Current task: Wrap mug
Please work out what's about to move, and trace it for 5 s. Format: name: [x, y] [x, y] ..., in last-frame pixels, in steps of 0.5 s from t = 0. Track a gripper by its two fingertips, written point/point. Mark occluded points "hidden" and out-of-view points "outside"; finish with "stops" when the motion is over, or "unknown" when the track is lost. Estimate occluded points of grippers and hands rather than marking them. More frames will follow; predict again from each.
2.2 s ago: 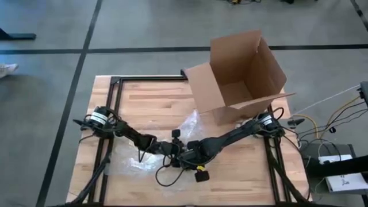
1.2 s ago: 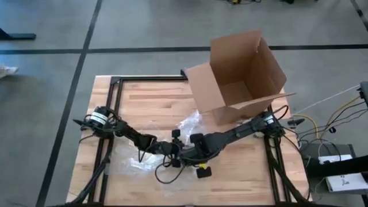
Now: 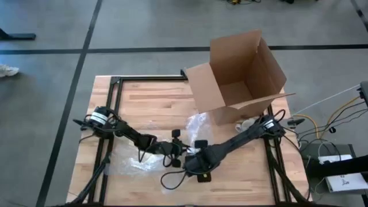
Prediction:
right gripper: [189, 152]/[191, 164] [186, 154]/[191, 164] [183, 153]/[190, 162] [186, 156]/[194, 164] [187, 157]/[195, 165] [188, 159]/[195, 166] [188, 159]/[196, 167] [188, 157]/[195, 164] [187, 155]/[193, 161] [186, 154]/[190, 159] [185, 153]/[186, 157]

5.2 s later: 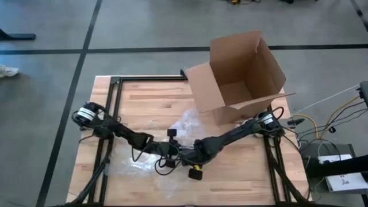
clear bubble wrap sheet: [181, 152] [179, 151] [179, 151] [179, 151] [179, 152] [177, 155] [176, 155] [176, 156] [175, 160] [176, 162] [177, 164]
left gripper: [186, 147]/[186, 149] [183, 145]/[183, 153] [170, 132]/[170, 143] [185, 122]/[184, 133] [191, 123]/[189, 134] [181, 127]/[180, 134] [177, 118]/[175, 125] [183, 113]/[180, 122] [180, 123]/[177, 128] [175, 133]/[173, 136] [176, 142]/[175, 145]

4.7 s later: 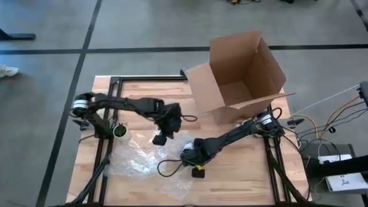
clear bubble wrap sheet: [177, 163] [177, 164] [178, 164] [179, 162] [179, 159] [179, 157] [180, 155] [179, 152] [179, 151] stops
white patterned mug: [190, 150] [189, 149] [188, 148] [188, 147] [189, 145] [189, 145] [189, 143] stops
left gripper: [174, 137]/[173, 139] [177, 146]/[176, 148] [180, 155]/[179, 157] [182, 155]/[181, 158] [182, 149]/[182, 152] [183, 148]/[183, 150] [183, 147]/[183, 149] stops
right gripper: [186, 151]/[186, 155] [185, 150]/[185, 153] [184, 148]/[183, 152] [183, 148]/[183, 151] [183, 147]/[183, 152] [183, 145]/[185, 154] [185, 142]/[188, 154] [184, 140]/[188, 152] [181, 142]/[184, 153] [179, 143]/[181, 153] [178, 144]/[179, 152]

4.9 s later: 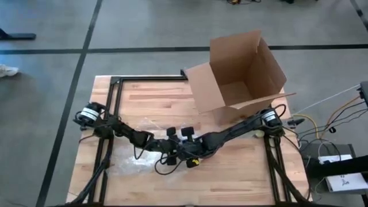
left gripper: [184, 145]/[184, 148] [177, 142]/[177, 147] [177, 141]/[177, 146] [182, 141]/[182, 145] [186, 142]/[187, 145] [188, 142]/[190, 145] [189, 142]/[190, 145] [189, 142]/[190, 145] [189, 142]/[190, 145] [186, 142]/[187, 145] [174, 142]/[174, 144]
right gripper: [178, 144]/[179, 152] [178, 145]/[179, 151] [180, 144]/[182, 150] [184, 142]/[186, 148] [188, 140]/[189, 146] [187, 138]/[189, 143] [184, 135]/[185, 140] [186, 135]/[187, 140] [185, 133]/[185, 138] [182, 135]/[182, 140] [181, 137]/[181, 141]

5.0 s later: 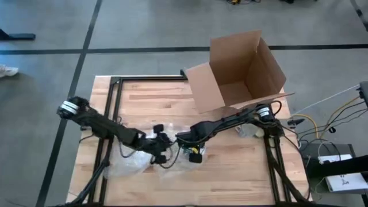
white patterned mug: [193, 145] [193, 145] [193, 145] [194, 146] [193, 145] [193, 145] [193, 145] [191, 145] [190, 144] [187, 144] [183, 144]
left gripper: [174, 142]/[174, 144] [175, 121]/[175, 123] [187, 142]/[187, 145] [191, 144]/[190, 147] [186, 141]/[185, 147] [178, 137]/[175, 145] [189, 140]/[187, 149] [187, 140]/[186, 149] [185, 141]/[184, 150] [181, 141]/[180, 149] [175, 140]/[174, 148]
right gripper: [181, 137]/[181, 141] [181, 137]/[181, 141] [181, 137]/[181, 141] [182, 138]/[181, 143] [181, 138]/[181, 143] [181, 138]/[181, 143] [181, 138]/[181, 143] [181, 139]/[181, 144] [180, 140]/[181, 145] [178, 142]/[179, 147] [175, 144]/[175, 149]

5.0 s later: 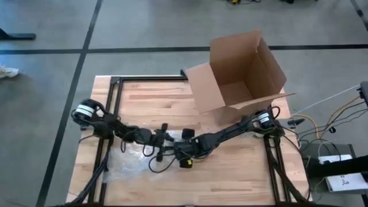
white patterned mug: [183, 144] [190, 144] [192, 144] [192, 144] [192, 145] stops
left gripper: [175, 140]/[174, 148] [186, 143]/[185, 150] [189, 147]/[188, 151] stops
right gripper: [175, 144]/[175, 149] [181, 144]/[181, 148] [183, 144]/[183, 149] [183, 142]/[184, 151] [186, 143]/[186, 155] [187, 154]/[187, 166] [187, 157]/[187, 168] [192, 160]/[193, 171] [195, 162]/[197, 173] [188, 158]/[189, 168] [187, 156]/[188, 166]

